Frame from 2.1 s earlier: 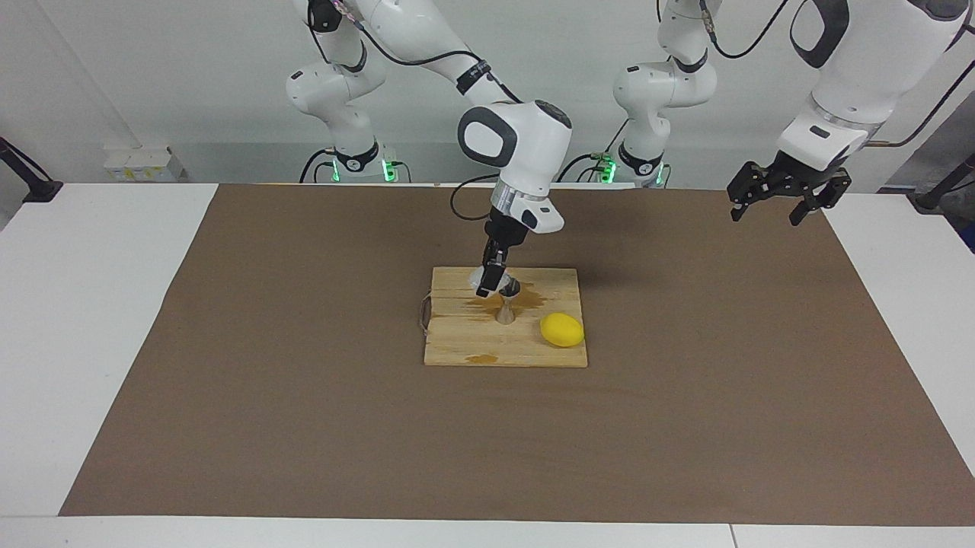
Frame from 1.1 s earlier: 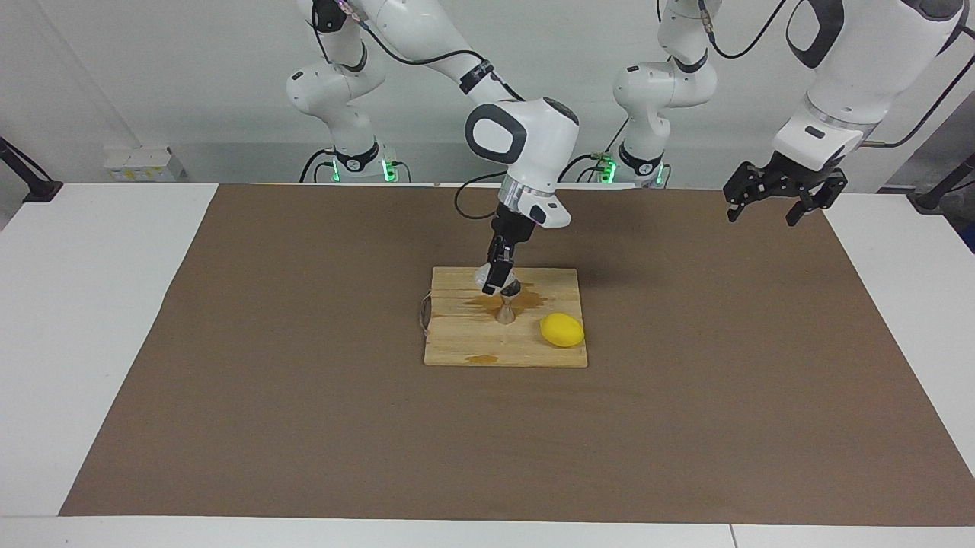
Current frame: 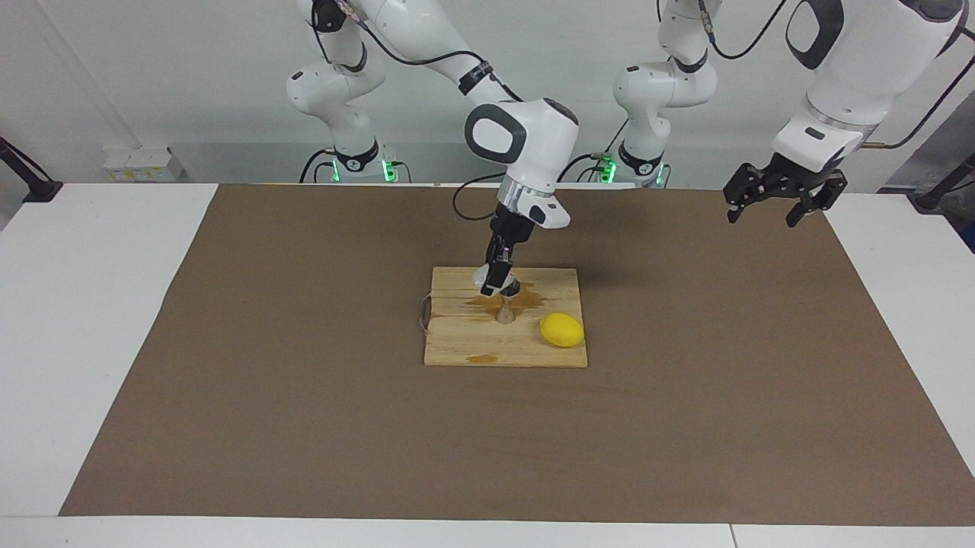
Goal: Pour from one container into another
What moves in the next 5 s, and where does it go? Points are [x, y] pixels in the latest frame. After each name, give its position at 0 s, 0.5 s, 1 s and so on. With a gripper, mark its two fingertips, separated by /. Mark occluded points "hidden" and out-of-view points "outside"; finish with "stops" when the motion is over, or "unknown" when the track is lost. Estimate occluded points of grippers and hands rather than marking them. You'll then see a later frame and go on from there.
small clear cup: [492, 279] [492, 279] [490, 279] [487, 281] [486, 282] [477, 282] [460, 285] [424, 294] [386, 296] [349, 298] [332, 297]
robot's right gripper: [485, 297]/[485, 284] [483, 298]/[483, 285] [482, 298]/[483, 286] [478, 300]/[480, 287] [477, 299]/[481, 285] [467, 300]/[474, 285] [442, 306]/[452, 289] [413, 316]/[424, 296] [377, 320]/[387, 298] [346, 321]/[355, 299] [330, 316]/[340, 296]

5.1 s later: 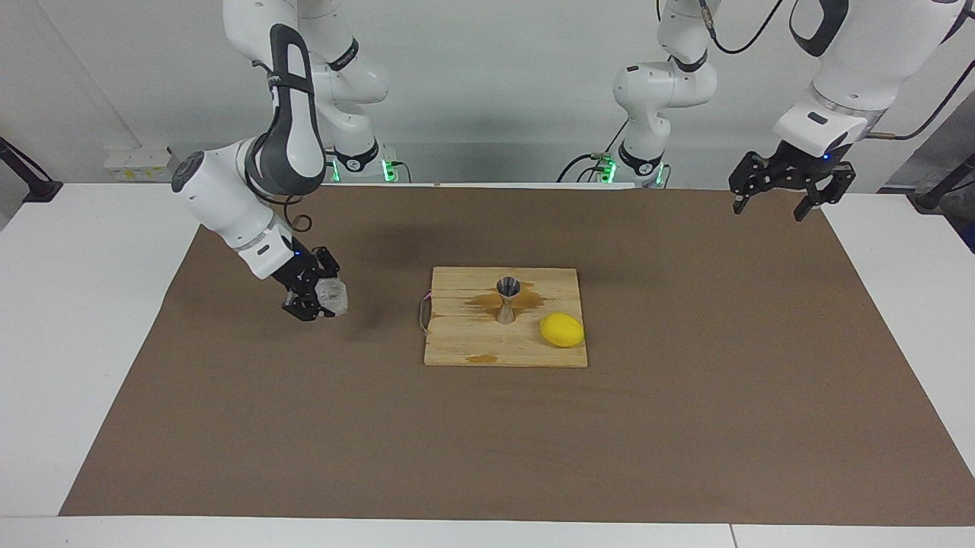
robot's right gripper: [329, 315]/[339, 295] [328, 312]/[338, 293] [332, 311]/[340, 292] [330, 313]/[338, 295] [328, 316]/[338, 291] [320, 319]/[335, 286] [307, 309]/[327, 276] [276, 283]/[305, 249] [265, 265]/[305, 234] [269, 244]/[320, 225] [266, 224]/[320, 221]

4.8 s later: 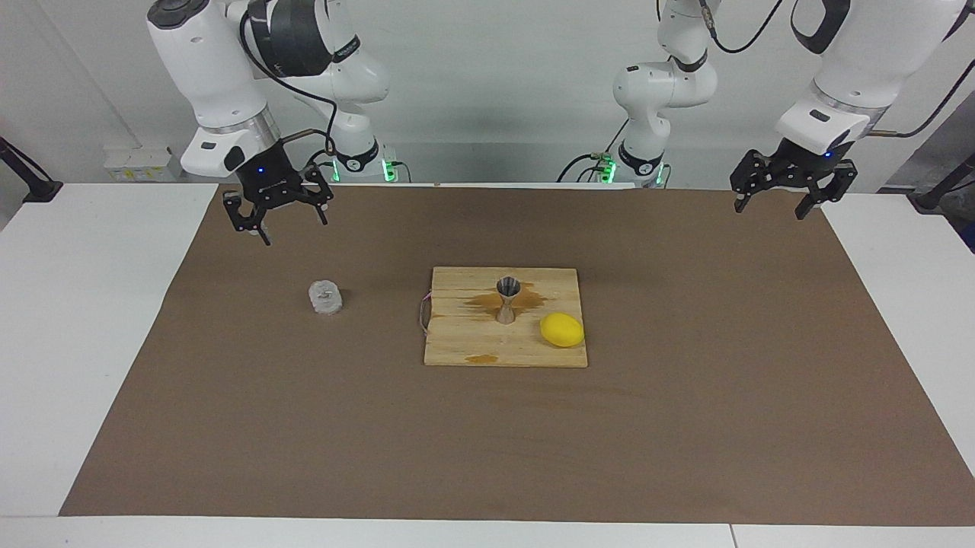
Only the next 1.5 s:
robot's right gripper: [270, 233]/[324, 222] [259, 212]/[313, 215] [251, 201]/[304, 207] [252, 196]/[304, 203]

